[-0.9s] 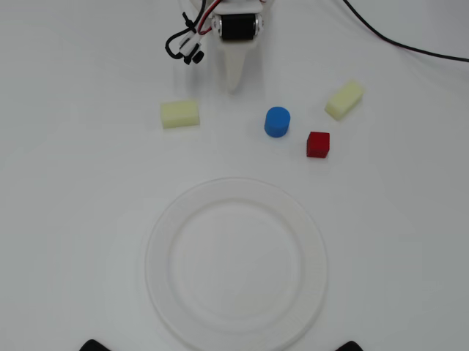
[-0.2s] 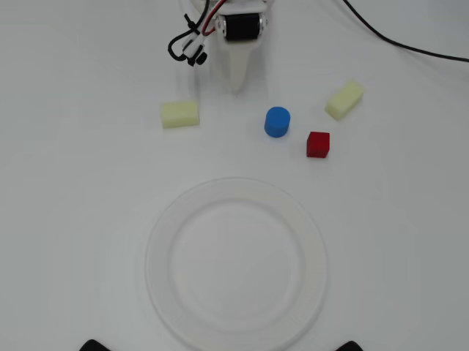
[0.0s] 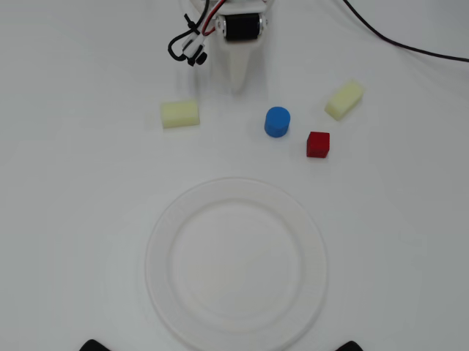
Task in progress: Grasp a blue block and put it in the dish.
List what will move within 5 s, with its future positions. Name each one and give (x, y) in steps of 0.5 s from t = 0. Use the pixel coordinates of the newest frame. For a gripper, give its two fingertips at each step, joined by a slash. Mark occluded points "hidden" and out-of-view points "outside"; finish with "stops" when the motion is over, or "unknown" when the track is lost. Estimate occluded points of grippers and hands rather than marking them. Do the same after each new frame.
blue cylindrical block: (277, 121) (277, 121) (277, 121) (277, 121) (276, 121) (265, 113) (224, 122) (210, 200) (228, 213) (231, 217) (233, 219)
gripper: (236, 76)/(236, 77) (233, 65)/(234, 76) (261, 89)/(270, 126) (269, 99)/(280, 139) (271, 107)/(275, 121) (264, 108)/(267, 116) (221, 126)/(225, 129) (210, 196)/(211, 203) (226, 206)/(227, 214) (231, 195)/(236, 234) (234, 125)/(239, 164)

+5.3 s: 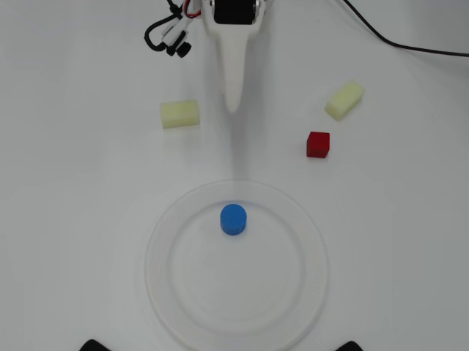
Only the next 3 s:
gripper: (227, 89)/(232, 115) (221, 81)/(226, 98) (231, 79)/(232, 87) (233, 78)/(233, 78) stops

